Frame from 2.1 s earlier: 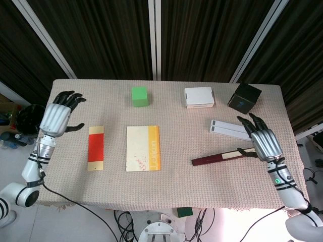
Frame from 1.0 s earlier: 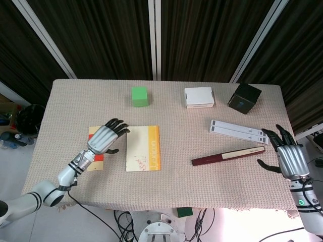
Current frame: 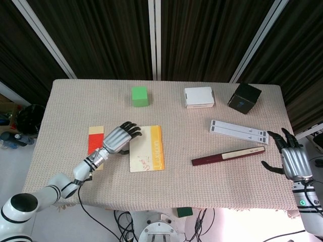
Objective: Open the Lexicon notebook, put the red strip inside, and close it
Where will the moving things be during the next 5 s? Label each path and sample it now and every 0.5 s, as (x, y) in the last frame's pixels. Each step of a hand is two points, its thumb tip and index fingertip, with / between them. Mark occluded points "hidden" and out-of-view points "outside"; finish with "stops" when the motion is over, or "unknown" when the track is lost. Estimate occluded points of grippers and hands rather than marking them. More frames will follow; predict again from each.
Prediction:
cream and yellow Lexicon notebook: (146, 149) (152, 147) (160, 145) (163, 148) (140, 149) (131, 151) (138, 151) (141, 151) stops
left robot hand: (130, 152)/(141, 134) (136, 148)/(146, 134) (145, 146)/(155, 136) (150, 147)/(157, 142) (132, 146)/(139, 141) (139, 146)/(149, 140) (164, 143)/(173, 137) (163, 142)/(173, 135) (133, 144)/(145, 132) (100, 156)/(116, 140) (89, 160)/(106, 143)
right robot hand: (261, 161)/(268, 132) (263, 162)/(271, 132) (266, 162)/(274, 132) (269, 161)/(279, 132) (270, 162)/(280, 132) (273, 164)/(283, 134) (276, 165)/(288, 136) (275, 165)/(286, 136) (273, 165)/(284, 135) (273, 166)/(283, 135) (274, 168)/(284, 138)

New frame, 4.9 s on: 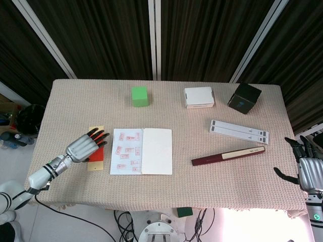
red strip with tan ends: (95, 148) (95, 148) (95, 148) (93, 149) (97, 149) (118, 149) (134, 152) (139, 154) stops
left robot hand: (89, 159)/(107, 143) (86, 161)/(103, 145) (91, 159)/(108, 147) (88, 162)/(103, 147) (93, 161)/(108, 146) (114, 160)/(129, 146) (131, 161)/(145, 149) (137, 159)/(151, 148) (138, 170)/(154, 157) (144, 174)/(160, 164) (148, 176)/(162, 167)

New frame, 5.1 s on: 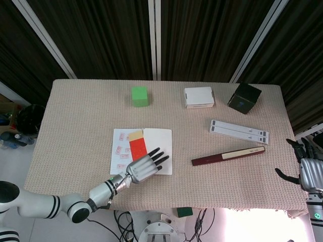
red strip with tan ends: (139, 154) (136, 152) (131, 151) (131, 151) (131, 151) (131, 151) (131, 151) (131, 151) (134, 151) stops
left robot hand: (148, 176)/(162, 167) (140, 176)/(151, 166) (133, 174)/(144, 163) (130, 163)/(140, 152) (122, 154)/(134, 137) (123, 151)/(136, 133) (126, 151)/(140, 134) (124, 152)/(138, 134) (127, 152)/(141, 136) (129, 152)/(142, 135) (134, 158)/(148, 140)

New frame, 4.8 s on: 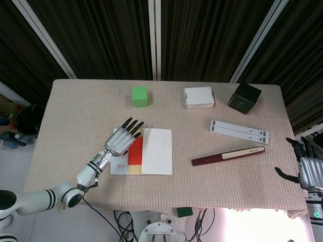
cream and yellow Lexicon notebook: (141, 151) (141, 151) (141, 151) (141, 151) (142, 150) (141, 147) (134, 141) (128, 136) (125, 135) (122, 135) (118, 135)
red strip with tan ends: (135, 151) (135, 151) (135, 151) (135, 151) (135, 151) (134, 148) (130, 142) (126, 139) (125, 137) stops
left robot hand: (128, 151)/(141, 133) (143, 168)/(159, 151) (153, 177)/(170, 161) (153, 176)/(169, 160) (156, 174)/(169, 159) (156, 169)/(166, 153) (148, 161)/(156, 145) (142, 155)/(148, 137) (140, 151)/(144, 132) (136, 150)/(138, 130) (130, 150)/(132, 130)

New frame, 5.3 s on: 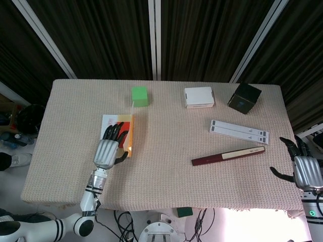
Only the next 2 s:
left robot hand: (127, 152)/(128, 132) (121, 149)/(117, 128) (109, 147)/(103, 128) (87, 143)/(83, 123) (60, 156)/(57, 132)
right robot hand: (270, 167)/(280, 138) (268, 166)/(277, 137) (269, 167)/(278, 137) (274, 168)/(283, 138) (281, 172)/(292, 142)

